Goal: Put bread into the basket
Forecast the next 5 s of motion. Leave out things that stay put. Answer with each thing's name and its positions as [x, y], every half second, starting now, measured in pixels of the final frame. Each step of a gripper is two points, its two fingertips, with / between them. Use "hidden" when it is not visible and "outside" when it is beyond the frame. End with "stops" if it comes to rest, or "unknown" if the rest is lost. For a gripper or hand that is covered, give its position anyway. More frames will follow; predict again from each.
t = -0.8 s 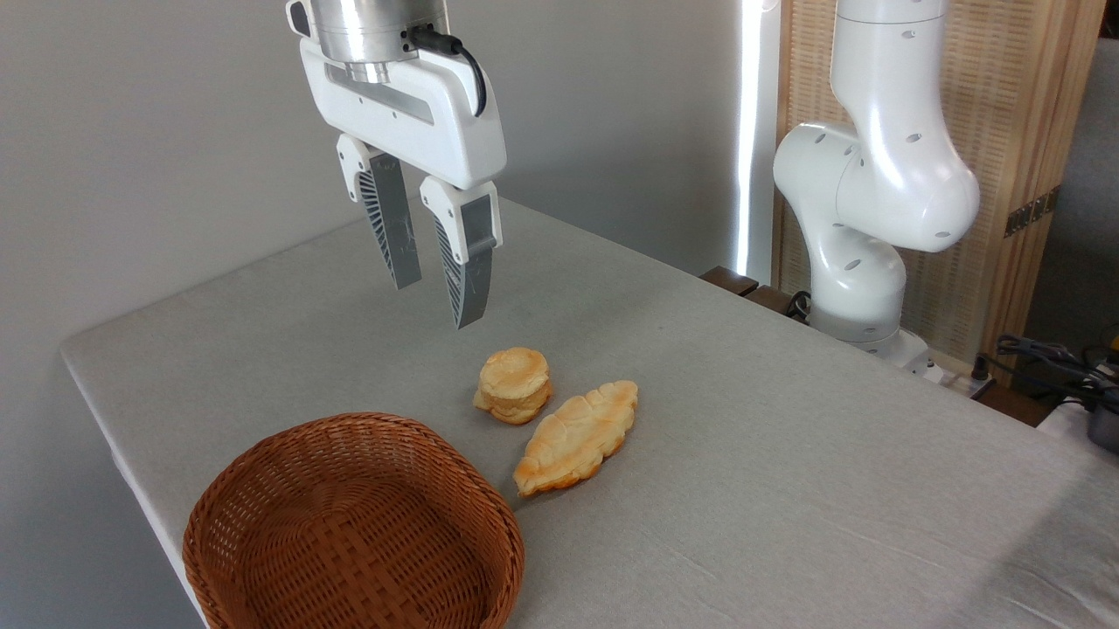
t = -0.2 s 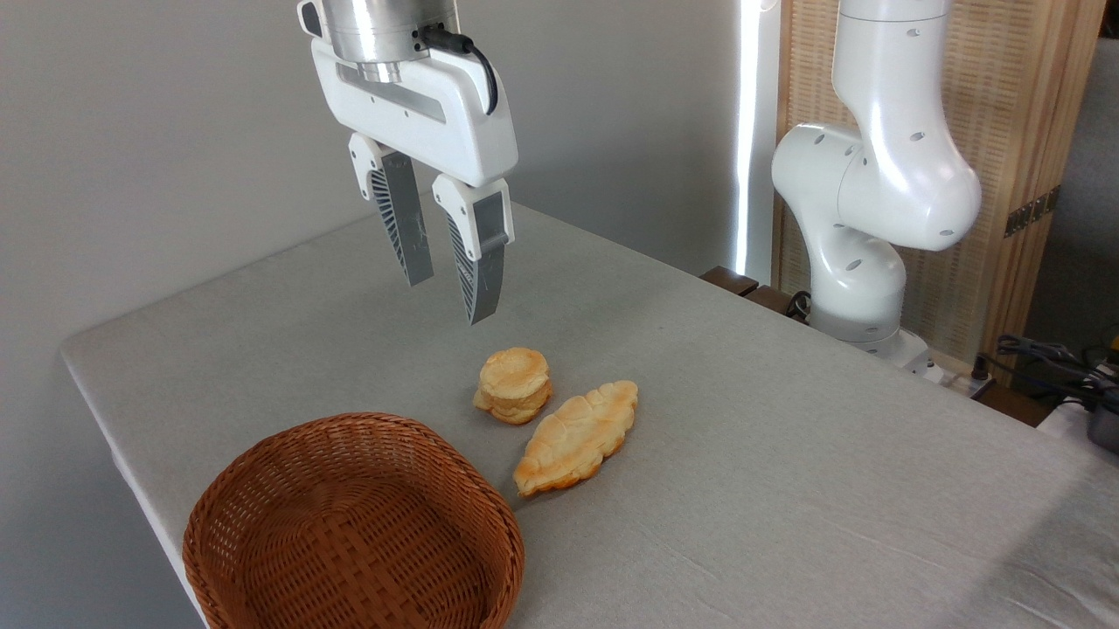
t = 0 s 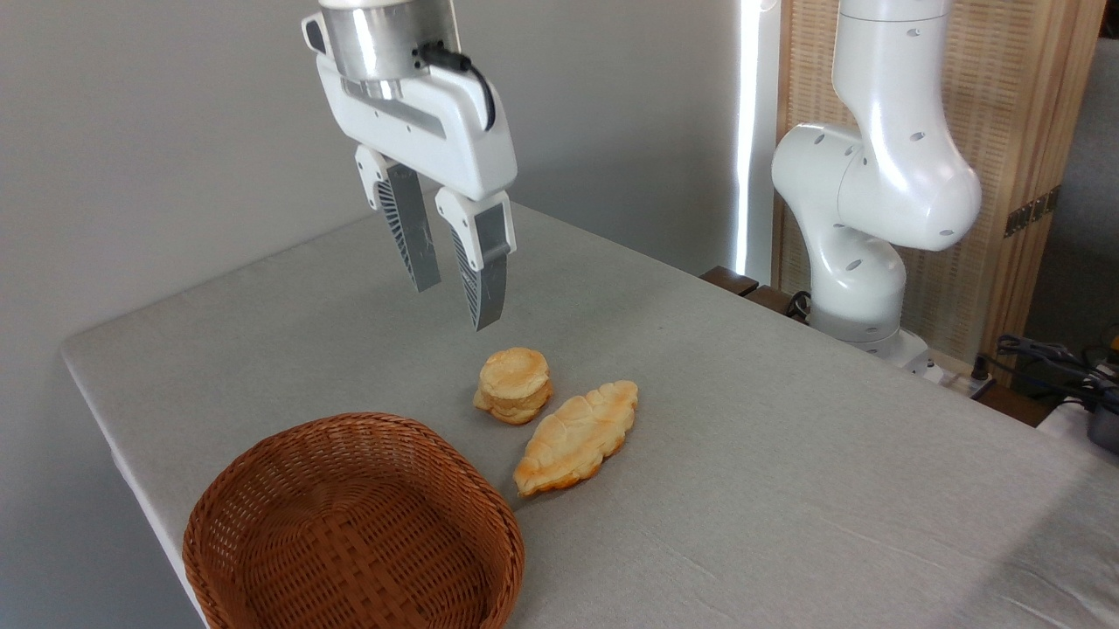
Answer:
round bread roll: [514, 384] [514, 384] [514, 384] [514, 384] [513, 384] [511, 384] [488, 359] [420, 354] [342, 418] [316, 479] [306, 499]
white gripper with grey fingers: [488, 323]/[428, 285] [507, 341]/[472, 295] [525, 383]/[514, 337] [526, 404]/[528, 356] [521, 397]/[524, 360] [518, 390]/[521, 365] [496, 359]/[497, 340] [434, 352]/[434, 332] [363, 414]/[358, 391] [339, 477]/[330, 453] [343, 491]/[324, 439]

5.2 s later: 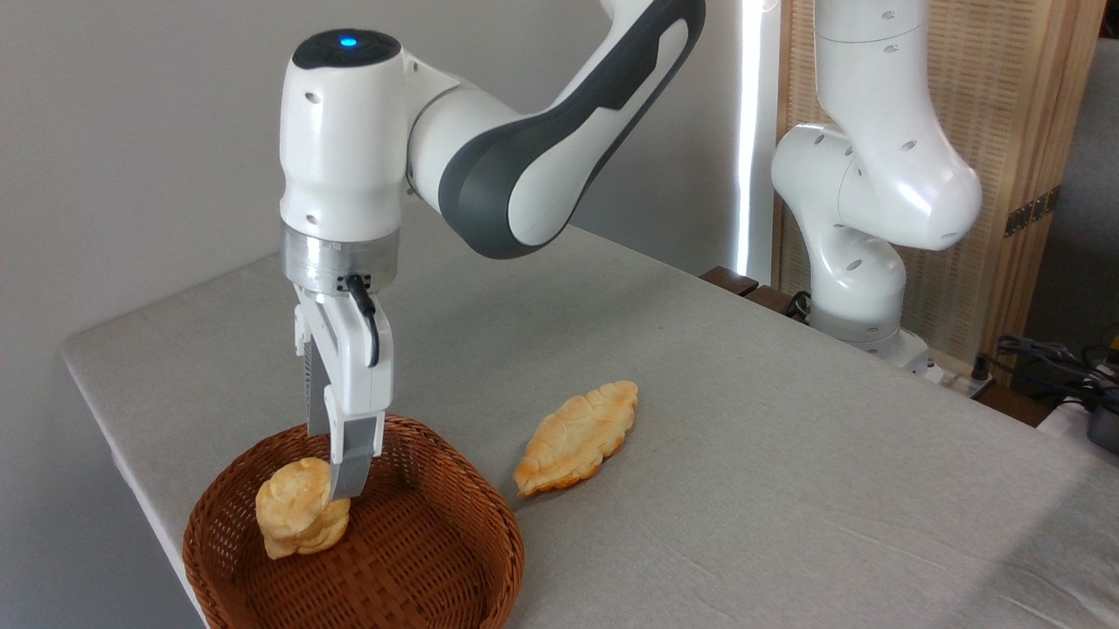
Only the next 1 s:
white gripper with grey fingers: [344, 496]/[322, 433] [427, 334]/[378, 288] [448, 304]/[397, 264]

